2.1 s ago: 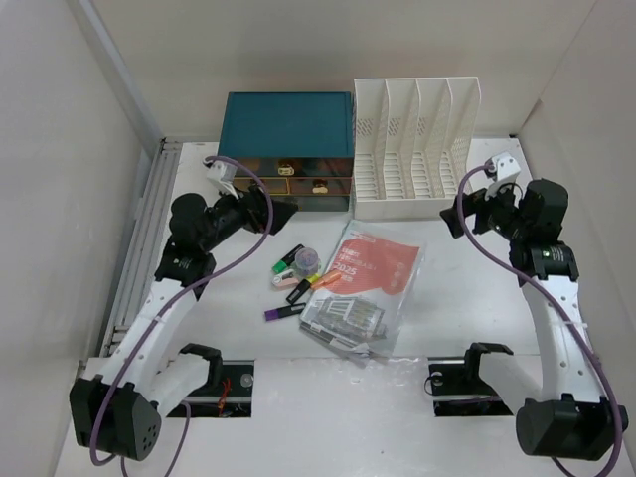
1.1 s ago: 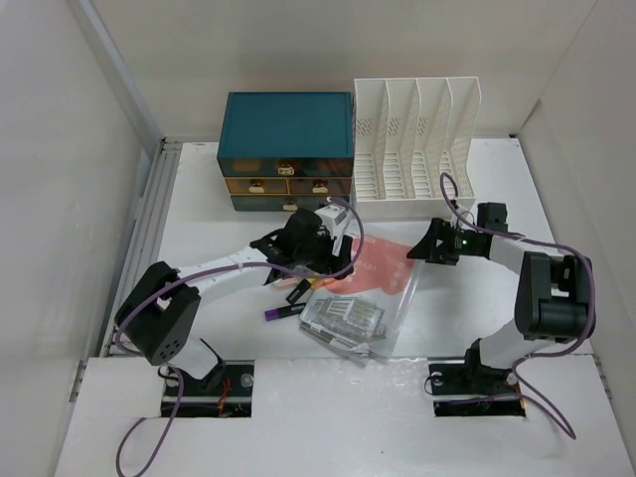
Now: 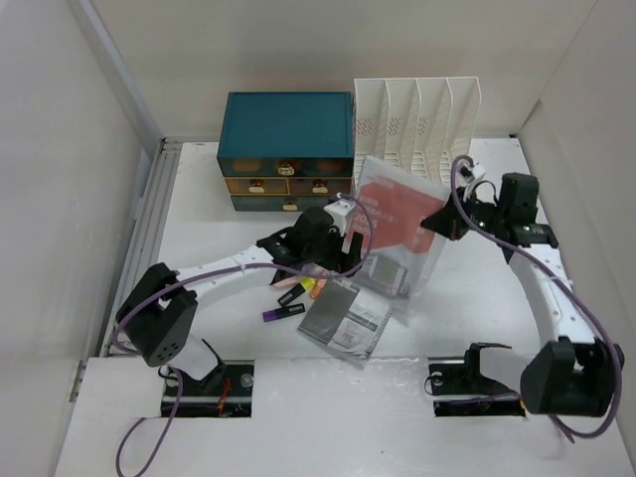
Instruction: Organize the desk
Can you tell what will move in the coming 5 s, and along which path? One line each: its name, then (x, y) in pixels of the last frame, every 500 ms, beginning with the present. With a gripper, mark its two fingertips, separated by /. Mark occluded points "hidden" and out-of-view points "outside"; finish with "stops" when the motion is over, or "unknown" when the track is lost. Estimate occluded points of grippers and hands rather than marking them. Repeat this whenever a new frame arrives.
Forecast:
clear document pouch with red sheet: (395, 235) (408, 166) (415, 108) (399, 99) (387, 109) (385, 124) (372, 131) (364, 134) stops
robot's left gripper: (334, 251)/(360, 264) (333, 238)/(360, 251) (333, 231)/(360, 245) (330, 227)/(358, 240) (327, 228)/(355, 242) (325, 229)/(353, 242) (324, 229)/(353, 241) (328, 237)/(350, 248) (346, 273)/(360, 282) (348, 285)/(360, 294) (347, 288)/(359, 297)
robot's right gripper: (421, 222)/(421, 222) (458, 149)/(458, 149) (440, 115)/(440, 115) (414, 107)/(414, 107) (399, 121)/(399, 121) (395, 139)/(395, 139) (374, 145)/(410, 142) (406, 160)/(437, 149) (380, 248)/(396, 244) (387, 263)/(404, 264) (393, 274)/(411, 276)

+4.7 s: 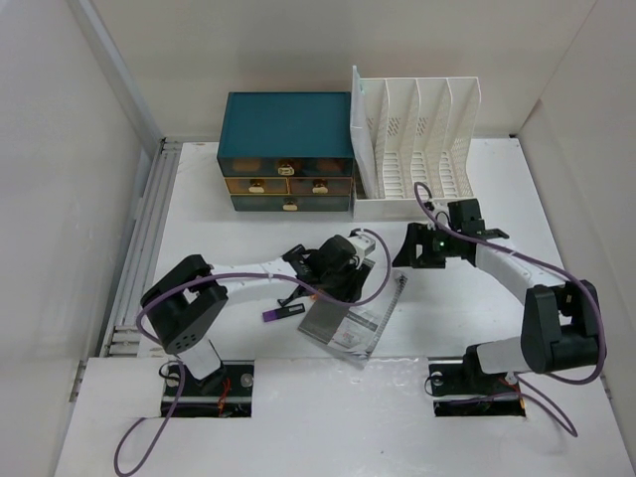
gray setup guide booklet: (353, 308) (353, 308) (349, 310) (362, 298) (395, 249) (431, 159) (430, 132) (419, 124) (409, 126) (401, 143) (404, 149)
robot's left gripper: (347, 287)/(359, 295) (348, 288)/(360, 297) (356, 289)/(367, 297) (357, 283)/(373, 294) (340, 222)/(365, 239) (312, 221)/(338, 236) (306, 217)/(333, 231) (306, 217)/(333, 231) (305, 219)/(333, 232) (305, 219)/(333, 232) (294, 212)/(325, 224)
robot's right gripper: (392, 264)/(411, 265) (392, 276)/(409, 278) (377, 286)/(392, 287) (393, 278)/(394, 278) (428, 234)/(429, 233) (477, 153)/(479, 152) (463, 126)/(466, 125) (445, 118)/(448, 118) (424, 122)/(426, 122) (410, 150)/(412, 150) (404, 135)/(442, 129)

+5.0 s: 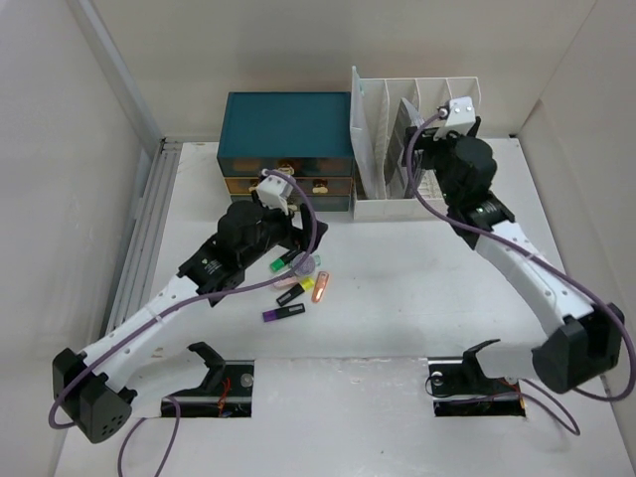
wide translucent drawer: (285, 164) (285, 164) (285, 164) (285, 164) (285, 164) (285, 164) (285, 173) (284, 179) stops
robot's left gripper: (294, 212)/(325, 224) (261, 178)/(290, 176) (271, 187)/(291, 186) (273, 178)/(294, 177) (273, 170)/(295, 169) (280, 172)/(294, 171) (281, 179)/(294, 179) (267, 198)/(302, 196) (250, 197)/(290, 195) (202, 215)/(243, 205) (197, 215)/(238, 206)
robot's right gripper: (404, 135)/(442, 129) (388, 191)/(394, 181) (376, 222)/(382, 209) (373, 224)/(379, 211) (372, 226)/(379, 213) (372, 227)/(378, 214) (372, 228)/(378, 215) (372, 229)/(377, 215) (349, 256)/(352, 230) (331, 282)/(329, 249) (309, 279)/(307, 246)

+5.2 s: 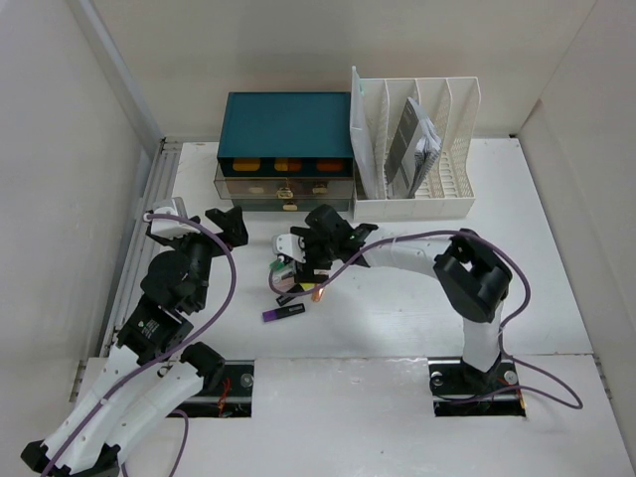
robot's right gripper: (305, 279)/(303, 248) (303, 277)/(301, 255) (288, 232)/(287, 204) (290, 188)/(301, 163) (300, 164)/(317, 143) (302, 170)/(320, 152) (309, 172)/(327, 157) (307, 176)/(325, 162) (305, 178)/(326, 161) (307, 178)/(307, 178) (310, 190)/(310, 190)

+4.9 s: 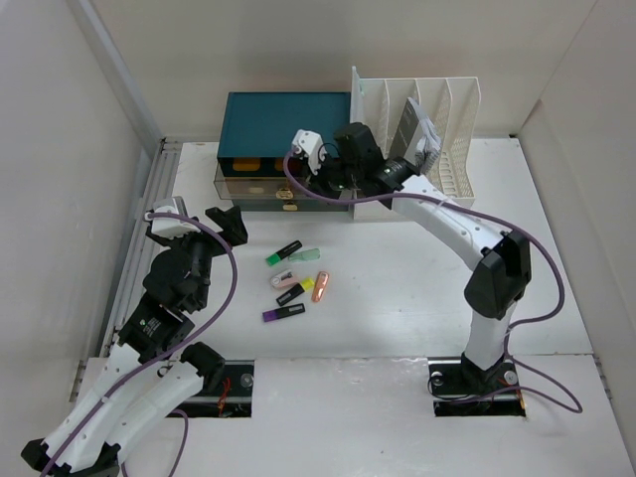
wide translucent drawer: (284, 179) (284, 171) (285, 164) stops
small translucent drawer: (256, 186) (256, 186) (256, 186) (256, 186) (256, 186) (256, 186) (256, 186) (256, 186) (256, 187) (256, 195) (256, 202)
robot's left gripper: (197, 216)/(237, 205) (196, 216)/(237, 205) (196, 216)/(237, 205) (228, 209)/(244, 206) (235, 204)/(259, 196) (234, 199)/(254, 192) (242, 192)/(260, 186) (250, 188)/(261, 184) (252, 188)/(261, 185) (252, 206)/(262, 202) (253, 215)/(263, 211)
robot's right gripper: (306, 192)/(306, 192) (326, 172)/(326, 172) (331, 167)/(331, 167) (318, 213)/(331, 179) (363, 226)/(371, 195) (368, 229)/(371, 199) (368, 229)/(371, 197) (369, 229)/(371, 198) (369, 230)/(371, 199) (368, 233)/(369, 203) (368, 235)/(368, 204)

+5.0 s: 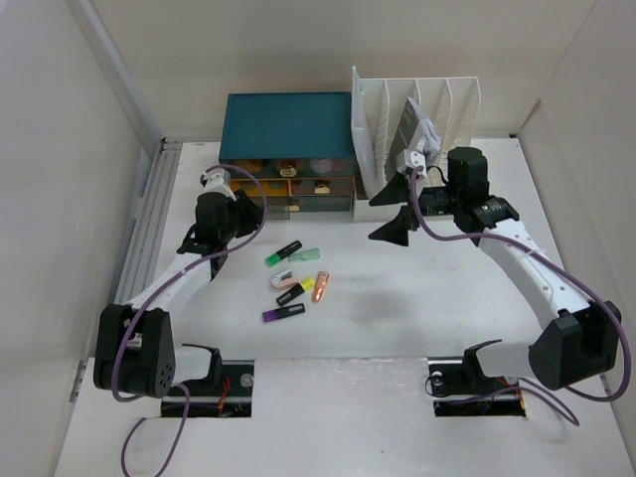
small pink and white stapler: (284, 279) (284, 279) (284, 279) (284, 279) hidden hidden hidden hidden hidden hidden (256, 205)
robot's left gripper: (253, 215)/(264, 212) (250, 229)/(275, 220) (212, 201)/(248, 192) (173, 212)/(210, 194) (169, 215)/(205, 196) stops
robot's right gripper: (368, 235)/(368, 204) (367, 236)/(367, 206) (323, 271)/(320, 240) (293, 280)/(286, 253) (285, 299)/(277, 275) (280, 295)/(275, 277) (281, 290)/(278, 279) (263, 233)/(263, 219) (266, 192)/(270, 180) (268, 188)/(272, 176) (261, 194)/(264, 186)

